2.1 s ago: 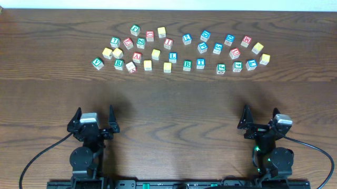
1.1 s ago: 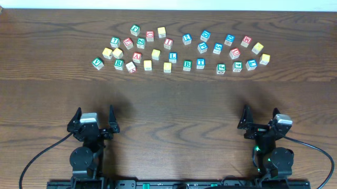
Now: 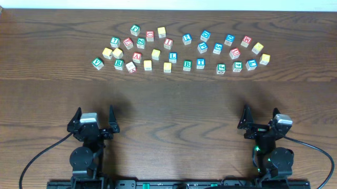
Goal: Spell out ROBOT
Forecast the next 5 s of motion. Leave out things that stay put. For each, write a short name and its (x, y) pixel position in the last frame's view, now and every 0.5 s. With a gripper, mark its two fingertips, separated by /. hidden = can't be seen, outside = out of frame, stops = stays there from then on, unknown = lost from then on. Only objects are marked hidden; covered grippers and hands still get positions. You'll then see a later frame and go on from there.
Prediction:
robot's left gripper: (87, 108)/(116, 107) (88, 108)/(116, 107) (84, 83)/(115, 84) (88, 58)/(118, 60) (94, 58)/(121, 58) (96, 44)/(122, 45) (106, 54)/(125, 54) (111, 57)/(124, 57) (114, 59)/(122, 59) (115, 59)/(121, 59) (112, 49)/(118, 49)

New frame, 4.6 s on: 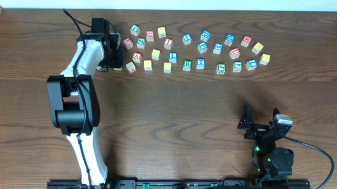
green letter R block: (118, 65) hidden (136, 81) (148, 93) (149, 98) stops
robot's left gripper: (115, 59)/(121, 59) (116, 50)/(122, 50) (139, 77)/(146, 78) (149, 88)/(155, 88) (149, 93)/(155, 94) (149, 93)/(155, 94) (147, 93)/(155, 94) (147, 93)/(155, 94) (140, 75)/(149, 75) (111, 66)/(131, 65) (108, 69)/(133, 68)
robot's right gripper: (247, 105)/(274, 108) (247, 105)/(274, 108) (247, 105)/(274, 108) (247, 105)/(274, 108) (247, 105)/(274, 108) (247, 105)/(274, 108) (247, 105)/(274, 108) (247, 105)/(274, 108) (247, 105)/(274, 108) (247, 104)/(274, 107) (247, 94)/(277, 94)

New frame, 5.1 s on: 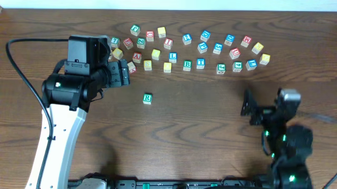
green letter B block: (187, 66) (187, 66) (187, 66) (187, 66) (187, 66) (187, 66) (187, 66) (187, 66) (187, 66) (185, 71) (179, 82)
robot's right gripper: (246, 87)/(276, 87) (229, 51)/(256, 51) (193, 39)/(216, 38) (174, 50)/(197, 46) (182, 51)/(198, 51) (182, 57)/(194, 59) (181, 63)/(192, 63) (183, 63)/(190, 63) (184, 63)/(190, 63) (186, 65)/(191, 65) (183, 78)/(188, 77)

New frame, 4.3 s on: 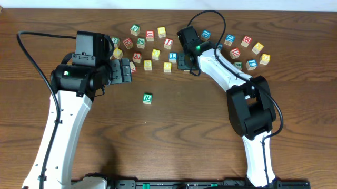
green letter B block: (187, 66) (181, 77) (175, 88) (173, 97) (176, 101) stops
robot's right gripper: (185, 63)/(190, 63) (186, 67)/(190, 67) (174, 86)/(179, 86) (171, 96)/(175, 95) (173, 97)/(181, 96) (173, 95)/(182, 95) (200, 58)/(213, 59) (215, 55)/(228, 56) (205, 58)/(219, 58) (207, 60)/(223, 60) (209, 53)/(226, 53)

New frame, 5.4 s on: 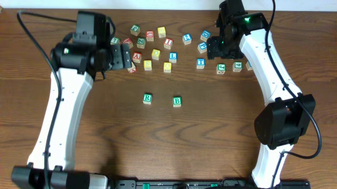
yellow letter O block: (167, 67) (167, 67) (167, 67) (167, 67) hidden hidden hidden hidden hidden (159, 83) (162, 93)
robot's left gripper: (105, 56)/(132, 55) (108, 48)/(134, 46) (131, 47)/(150, 46) (158, 56)/(174, 57) (163, 61)/(178, 62) (162, 62)/(175, 62) (162, 63)/(174, 64) (164, 63)/(172, 63) (162, 61)/(168, 62) (159, 84)/(165, 85) (161, 90)/(167, 90)
robot's right gripper: (209, 54)/(227, 54) (205, 53)/(223, 53) (206, 55)/(224, 56) (225, 52)/(242, 56) (229, 53)/(247, 57) stops

